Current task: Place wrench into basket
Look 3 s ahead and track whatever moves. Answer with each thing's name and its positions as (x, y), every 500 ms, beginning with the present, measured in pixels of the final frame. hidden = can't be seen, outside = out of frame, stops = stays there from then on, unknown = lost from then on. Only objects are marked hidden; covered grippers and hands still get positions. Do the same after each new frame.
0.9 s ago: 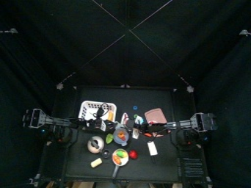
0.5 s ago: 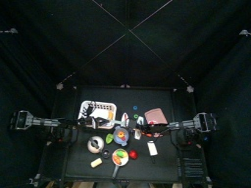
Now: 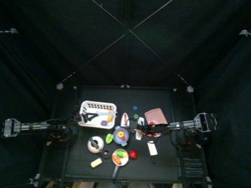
gray wrench: (107, 114) (103, 113) (100, 112) (95, 114) (95, 112) (93, 113) (90, 115)
robot's left gripper: (95, 115) (92, 114) (90, 114) (91, 113) (92, 112) stops

